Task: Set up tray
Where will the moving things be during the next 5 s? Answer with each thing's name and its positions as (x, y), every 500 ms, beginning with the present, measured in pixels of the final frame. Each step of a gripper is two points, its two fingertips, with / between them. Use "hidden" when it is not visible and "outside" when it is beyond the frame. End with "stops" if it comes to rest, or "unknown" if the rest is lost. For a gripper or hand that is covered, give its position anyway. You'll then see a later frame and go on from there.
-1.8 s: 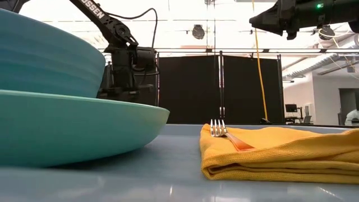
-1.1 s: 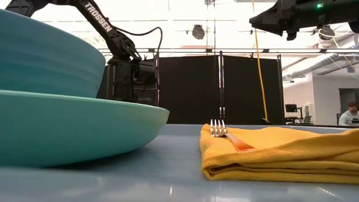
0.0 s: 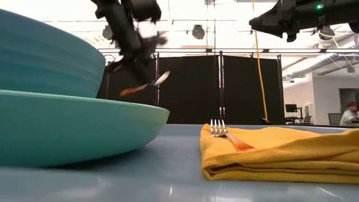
metal spoon: (146, 85) (216, 6) (268, 67) (263, 83) (282, 104) (300, 111) (258, 134) stops
blue bowl: (48, 66) (48, 66) (48, 66) (49, 66) (53, 66) stops
robot's left gripper: (155, 83)/(156, 82) (230, 20)/(230, 18) (254, 73)/(255, 72) (256, 70)/(257, 69) (272, 88)/(274, 87) (272, 91)/(278, 86) (281, 81)/(297, 64) outside (158, 10)/(156, 1) (117, 59)/(113, 52) (109, 94)/(107, 89)
robot's right gripper: (251, 22)/(253, 25) (254, 16)/(255, 20) (255, 12)/(257, 17) (255, 12)/(257, 16) (256, 11)/(257, 15) (256, 10)/(257, 15) (255, 12)/(257, 17) (250, 37)/(253, 40) (216, 50)/(219, 54) (212, 65)/(216, 68) (208, 76)/(211, 79)

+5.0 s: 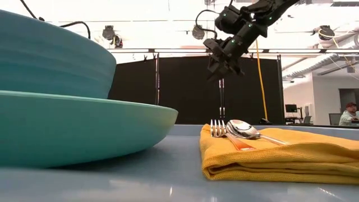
knife with cream handle: hidden hidden hidden hidden hidden hidden hidden hidden hidden (181, 77) (235, 84)
robot's left gripper: (109, 94)/(107, 89) (108, 84)/(106, 79) (107, 74)/(105, 69) (108, 70)/(106, 65) (108, 70)/(106, 65) (108, 70)/(106, 65) (108, 70)/(106, 65) (108, 70)/(106, 65) (109, 69)/(107, 64) stops
robot's right gripper: (208, 76)/(211, 79) (207, 74)/(210, 78) (205, 86)/(209, 88) (220, 122)/(225, 122) (201, 113)/(206, 114) (202, 115)/(207, 116) (202, 121)/(208, 122) (206, 127)/(211, 127) (207, 128)/(209, 127) (193, 79)/(194, 80) (272, 31)/(275, 36)

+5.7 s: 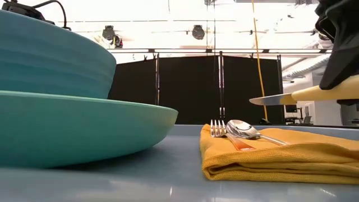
knife with cream handle: (311, 94) (310, 103) (310, 109) (311, 124) (312, 135) (315, 140) stops
folded yellow napkin: (279, 154) (279, 154) (279, 154) (279, 154) (277, 155) (270, 155) stops
robot's right gripper: (322, 78)/(330, 84) (275, 87)/(282, 94) (304, 95)/(312, 100) (309, 110)/(318, 115) (308, 120)/(317, 124) (287, 106)/(315, 123) (299, 72)/(321, 86) outside (299, 47)/(299, 51) (298, 53)/(297, 57) (284, 37)/(278, 43)

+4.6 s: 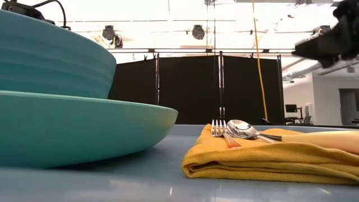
robot's left gripper: (109, 67)/(108, 61) (109, 67)/(108, 61) (109, 67)/(108, 61) (109, 67)/(108, 61) (109, 67)/(108, 60) (109, 70)/(107, 68) (112, 66)/(111, 63) (114, 54)/(112, 50) (111, 55)/(109, 52) (109, 60)/(107, 57) (109, 60)/(107, 57)
robot's right gripper: (295, 45)/(292, 50) (281, 37)/(276, 44) (269, 63)/(266, 67) (272, 56)/(269, 61) (276, 51)/(273, 55) (276, 52)/(273, 57) (278, 48)/(274, 53) stops

